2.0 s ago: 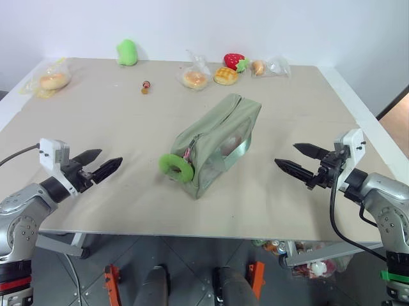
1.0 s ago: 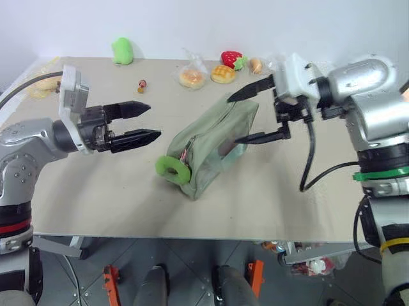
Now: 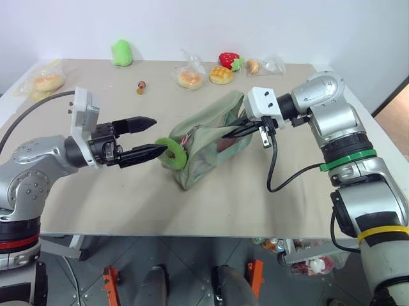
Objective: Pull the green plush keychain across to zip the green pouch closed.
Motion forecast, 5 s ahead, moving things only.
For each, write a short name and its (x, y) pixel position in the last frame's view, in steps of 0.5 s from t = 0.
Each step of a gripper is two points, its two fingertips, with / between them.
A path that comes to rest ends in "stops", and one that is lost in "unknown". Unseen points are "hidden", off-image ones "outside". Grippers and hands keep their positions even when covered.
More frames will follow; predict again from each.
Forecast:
green zippered pouch: (208, 140) (222, 120) (196, 134) (190, 140) (189, 140) (187, 140) stops
green plush ring keychain: (171, 153) (167, 108) (137, 117) (134, 126) (134, 126) (133, 126) hidden (130, 126) (130, 125) (129, 125) (127, 120)
left gripper: (157, 122)/(168, 147) (151, 114)/(164, 137) (149, 117)/(162, 139) (143, 112)/(157, 134) (142, 112)/(155, 134) (145, 115)/(156, 137) (154, 119)/(164, 142) (114, 111)/(128, 117) (120, 119)/(130, 123) (126, 127)/(131, 130) (125, 123)/(128, 126)
right gripper: (223, 129)/(222, 137) (223, 104)/(220, 109) (194, 120)/(192, 124) (184, 120)/(180, 137) (210, 121)/(207, 137) (242, 123)/(239, 140) (240, 126)/(235, 137) (240, 128)/(234, 135) stops

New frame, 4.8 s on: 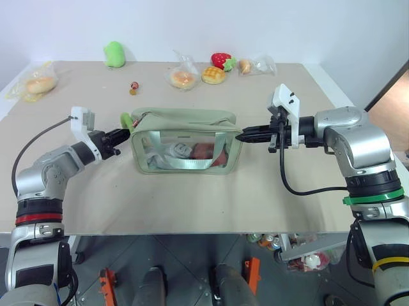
green plush ring keychain: (128, 124) (125, 115) (160, 107) (175, 110) (176, 119) (173, 119) (172, 119) (174, 118) (175, 117) (176, 117) (178, 115)
left gripper: (128, 129)/(130, 133) (121, 114)/(124, 117) (158, 99)/(159, 104) (162, 84)/(170, 99) (141, 71)/(159, 98) (133, 110)/(150, 129) (134, 136)/(142, 144) (139, 139)/(141, 140) (140, 138)/(142, 140) stops
right gripper: (241, 131)/(235, 138) (241, 131)/(235, 138) (240, 131)/(234, 138) (240, 131)/(234, 138) (240, 130)/(234, 137) (238, 130)/(232, 137) (237, 131)/(230, 138) (237, 129)/(229, 144) (224, 103)/(218, 128) (196, 100)/(193, 130) (182, 109)/(180, 138)

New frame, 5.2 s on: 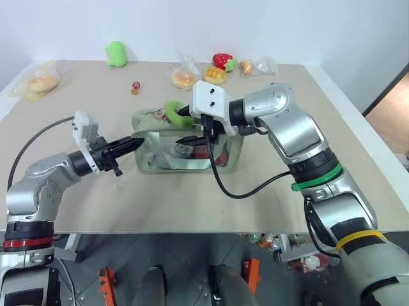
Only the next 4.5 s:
green plush ring keychain: (179, 114) (178, 114) (178, 110) (212, 108) (253, 106) (272, 119) (259, 143) (245, 159) (246, 158) (247, 157)
left gripper: (142, 138)/(145, 140) (142, 138)/(144, 140) (142, 138)/(144, 140) (143, 137)/(145, 139) (143, 137)/(146, 139) (144, 137)/(146, 139) (144, 138)/(146, 140) (142, 140)/(148, 143) (139, 140)/(150, 146) (135, 140)/(153, 149)
right gripper: (177, 113)/(175, 142) (181, 103)/(178, 129) (181, 112)/(178, 120) (215, 111)/(213, 118) (256, 111)/(256, 116) (275, 124)/(277, 130) (260, 147)/(261, 153) (245, 157)/(245, 164) (251, 144)/(249, 153) (256, 131)/(253, 142)

